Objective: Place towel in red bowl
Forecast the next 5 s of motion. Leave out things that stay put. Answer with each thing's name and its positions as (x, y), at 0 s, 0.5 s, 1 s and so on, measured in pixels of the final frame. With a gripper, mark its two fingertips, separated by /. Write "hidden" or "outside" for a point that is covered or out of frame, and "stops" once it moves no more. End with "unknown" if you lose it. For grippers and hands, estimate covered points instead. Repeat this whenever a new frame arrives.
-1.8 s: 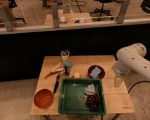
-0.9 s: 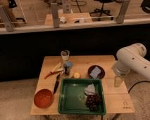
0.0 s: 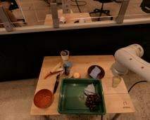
robot's right gripper: (114, 87)/(111, 70) (104, 87)/(102, 75) (100, 89)/(98, 78) (96, 92)/(95, 82) (92, 94)/(91, 84) (91, 96)/(89, 86) (90, 94)/(89, 89) (90, 92)/(90, 92) (90, 94)/(90, 89) (91, 98)/(89, 84) (90, 98)/(89, 83)

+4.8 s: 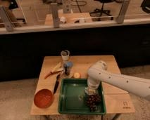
white towel: (90, 90) (90, 90) (90, 90) (89, 89) (87, 89) (82, 91) (82, 93) (80, 94) (77, 95) (74, 95) (74, 95)
bunch of dark grapes: (93, 102) (94, 102) (94, 101) (93, 99) (90, 98) (85, 100) (85, 102) (84, 103) (82, 102) (81, 102) (81, 102)
robot's right gripper: (90, 98)/(89, 83) (89, 98)/(88, 83) (89, 96)/(88, 87) (88, 92)/(88, 90) (86, 91)/(86, 89) (81, 94)/(80, 91) (81, 97)/(81, 95) (80, 101)/(77, 94) (79, 105)/(72, 89) (77, 104)/(69, 89) (77, 104)/(69, 89)

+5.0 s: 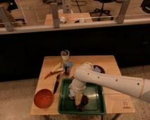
white towel: (74, 95) (74, 95) (74, 94) (74, 94) (74, 94) (70, 93) (63, 93) (61, 92) (60, 92) (53, 91) (43, 92)
robot's right gripper: (77, 104)/(69, 89) (75, 102)/(70, 86) (75, 101)/(72, 85) (74, 99)/(73, 89) (72, 95)/(72, 94) (71, 95)/(71, 94) (62, 94)/(62, 93) (62, 94)/(62, 93) (62, 94)/(61, 93) (51, 92)/(50, 91) (42, 93)/(42, 92)

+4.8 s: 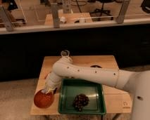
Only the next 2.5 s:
white towel: (46, 90) (39, 94) (39, 96) (40, 97) (41, 100) (41, 100)
robot's right gripper: (46, 92)/(45, 91) (38, 96)/(37, 94) (40, 102)/(35, 93) (42, 105)/(35, 90) (43, 104)/(36, 89) (46, 102)/(41, 86)

